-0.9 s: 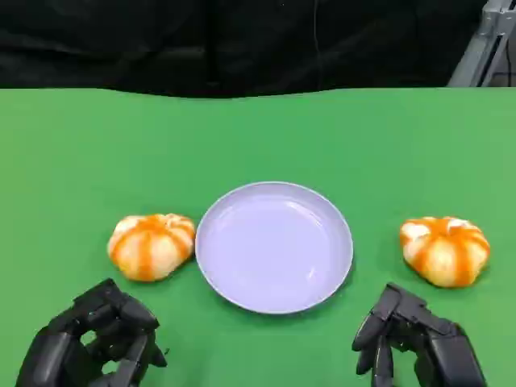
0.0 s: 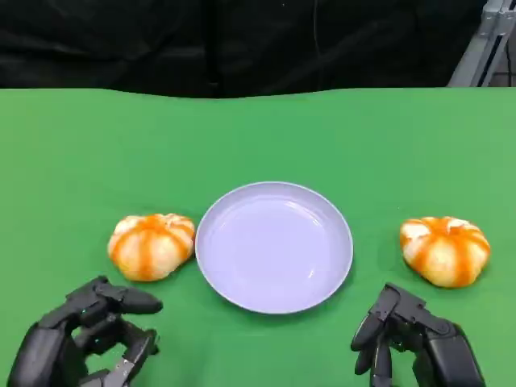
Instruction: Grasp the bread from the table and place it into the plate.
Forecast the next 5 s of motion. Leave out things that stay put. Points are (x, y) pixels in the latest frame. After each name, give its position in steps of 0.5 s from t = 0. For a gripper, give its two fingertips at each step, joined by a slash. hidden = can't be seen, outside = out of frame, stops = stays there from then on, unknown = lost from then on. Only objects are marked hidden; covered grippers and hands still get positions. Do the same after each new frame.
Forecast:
orange-striped bread bun: (152, 247) (152, 247) (152, 247) (151, 246) (150, 245) (149, 248) (186, 227) (223, 206) (252, 242) (268, 264) (268, 264)
left gripper: (152, 332)/(160, 306) (158, 321)/(160, 254) (171, 308)/(169, 211) (173, 288)/(175, 212) (153, 279)/(162, 225) (154, 282)/(164, 231) (189, 264)/(199, 214) (224, 247)/(234, 196) (235, 258)/(264, 187) (245, 264)/(275, 176) (230, 256)/(246, 191)
right gripper: (381, 339)/(353, 348) (376, 338)/(348, 347) (372, 339)/(343, 347) stops

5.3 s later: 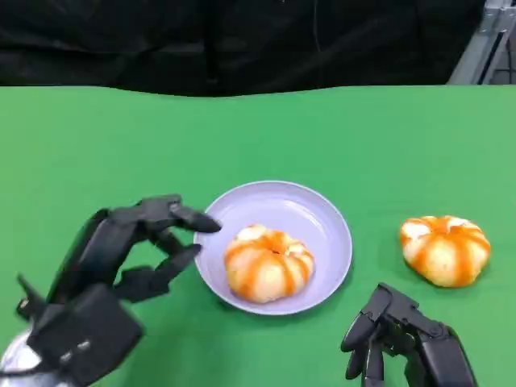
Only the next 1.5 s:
left gripper: (198, 248)/(219, 227) (138, 305)/(163, 306) (137, 339)/(155, 338) (137, 338)/(154, 336)
right gripper: (373, 342)/(343, 349) (373, 347)/(344, 352) (380, 342)/(352, 348) (380, 340)/(354, 347)

